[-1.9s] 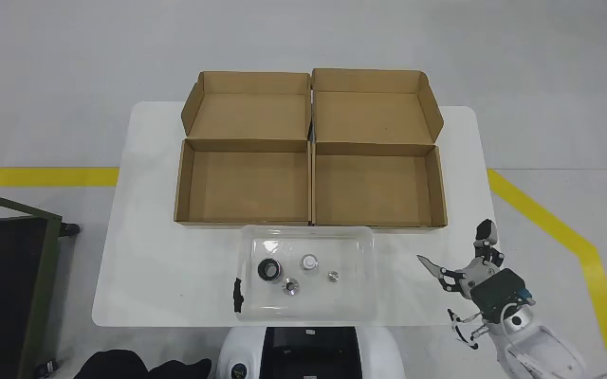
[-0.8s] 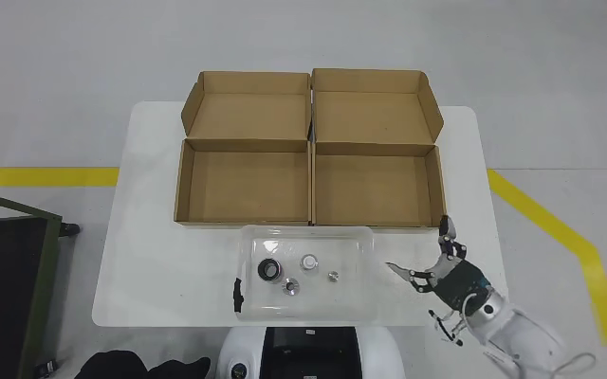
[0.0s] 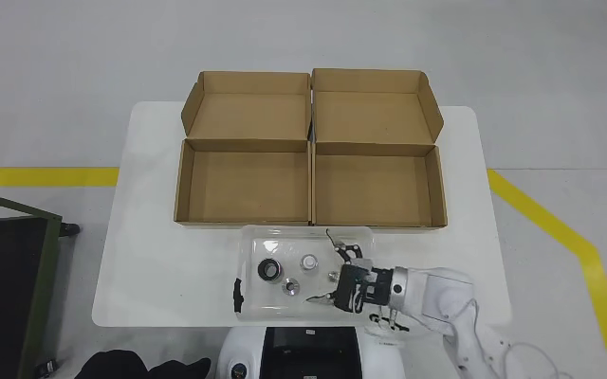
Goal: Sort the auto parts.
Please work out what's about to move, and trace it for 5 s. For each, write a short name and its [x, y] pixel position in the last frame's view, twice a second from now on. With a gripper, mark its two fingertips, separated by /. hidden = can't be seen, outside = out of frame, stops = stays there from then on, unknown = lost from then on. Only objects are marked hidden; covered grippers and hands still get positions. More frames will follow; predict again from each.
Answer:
clear spray bottle with white cap: [309, 262] [309, 262] [309, 262] [307, 259] [305, 256] [303, 252] [307, 227] [314, 202] [329, 181] [336, 176] [336, 179]
robot's right gripper: [308, 304]/[323, 234] [307, 302]/[318, 236] [306, 292]/[313, 244] [302, 277]/[307, 250] [301, 274]/[304, 254] [298, 263]/[303, 241] [303, 238]/[310, 214] [307, 214]/[317, 185] [322, 199]/[334, 164] [353, 190]/[369, 151] [346, 188]/[359, 154]

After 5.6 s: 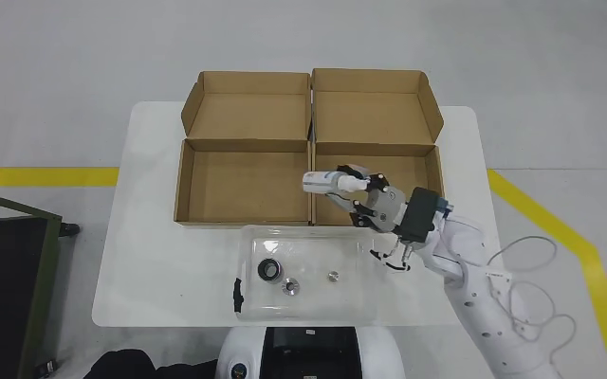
robot's right gripper: [327, 193]/[337, 170] [335, 192]/[344, 173] [335, 189]/[343, 173] [333, 186]/[341, 172] [332, 186]/[340, 172] [325, 202]/[350, 153] [319, 233]/[338, 167] [322, 276]/[331, 205] [329, 300]/[331, 233] [334, 301]/[335, 247] [335, 293]/[334, 256]

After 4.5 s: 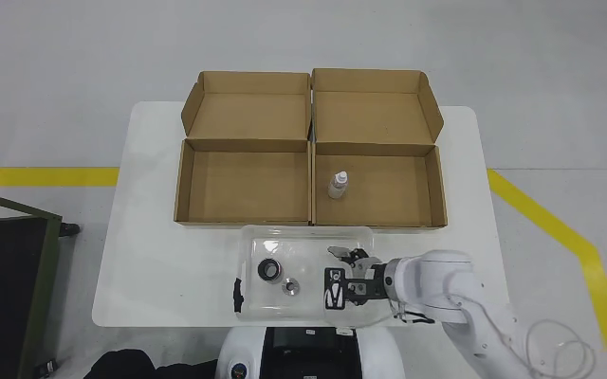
small vial with silver cap: hidden hidden hidden [317, 262] [309, 231] [315, 189] [332, 164] [350, 143] [358, 137] [342, 167] [374, 177]
robot's right gripper: [334, 301]/[335, 247] [335, 293]/[334, 256] [331, 279]/[331, 269] [320, 271]/[320, 264] [305, 235]/[307, 228] [310, 193]/[313, 184] [325, 160]/[331, 149] [350, 140]/[357, 128] [349, 140]/[356, 129] [338, 172]/[343, 163] [366, 181]/[369, 174]

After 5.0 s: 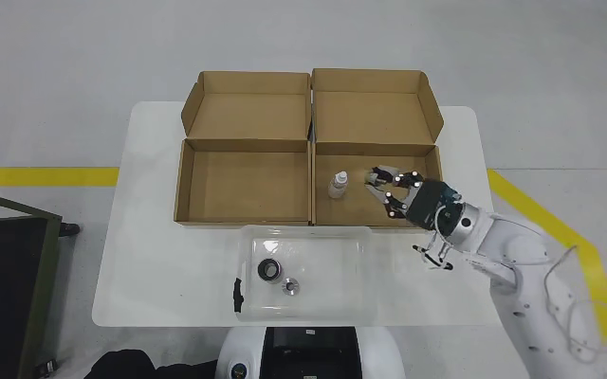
small vial with silver cap: [374, 177] [383, 188] [372, 189] [364, 191] [360, 193] stops
robot's right gripper: [366, 181]/[369, 174] [377, 190]/[380, 185] [365, 194]/[368, 188] [358, 195]/[360, 190] [355, 199]/[358, 189] [349, 198]/[357, 173] [343, 217]/[350, 186] [315, 272]/[317, 236] [305, 294]/[303, 259] [299, 306]/[295, 272] [289, 301]/[285, 274]

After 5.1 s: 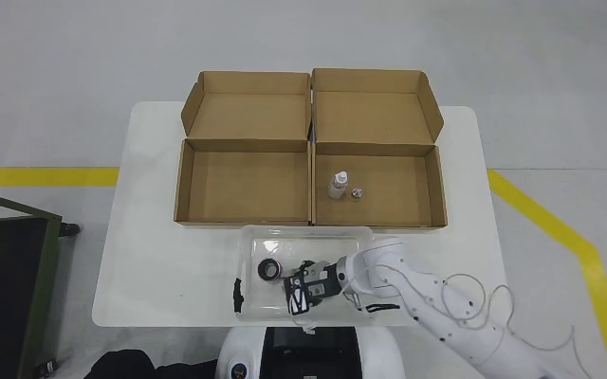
silver metal bushing: [290, 286] [288, 287] [284, 283] [279, 257] [292, 230] [317, 216] [332, 213] [321, 220] [294, 228] [272, 232] [264, 216]
robot's right gripper: [289, 300]/[284, 276] [287, 300]/[283, 280] [281, 295]/[276, 274] [272, 272]/[270, 247] [284, 243]/[285, 217] [308, 230]/[312, 201] [321, 230]/[327, 198] [310, 237]/[314, 205] [279, 251]/[279, 223] [264, 245]/[264, 221] [247, 220]/[248, 198]

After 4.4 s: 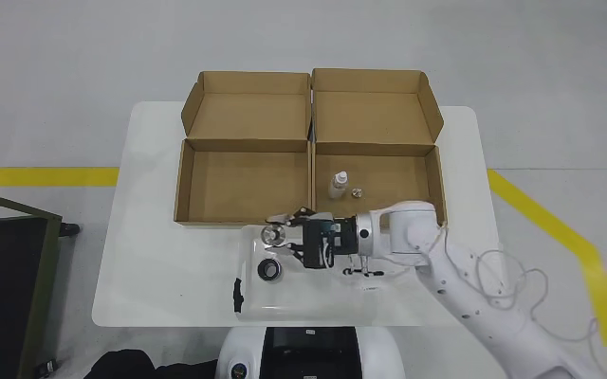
silver metal bushing: [273, 235] [265, 219] [258, 203] [252, 191] [256, 194] [258, 195] hidden hidden [258, 195] stops
robot's right gripper: [266, 248]/[267, 223] [250, 226]/[251, 204] [240, 207]/[242, 188] [243, 198]/[247, 180] [247, 200]/[251, 184] [247, 211]/[255, 176] [236, 215]/[244, 156] [229, 233]/[232, 164] [243, 274]/[239, 200] [265, 306]/[256, 234] [274, 310]/[266, 242]

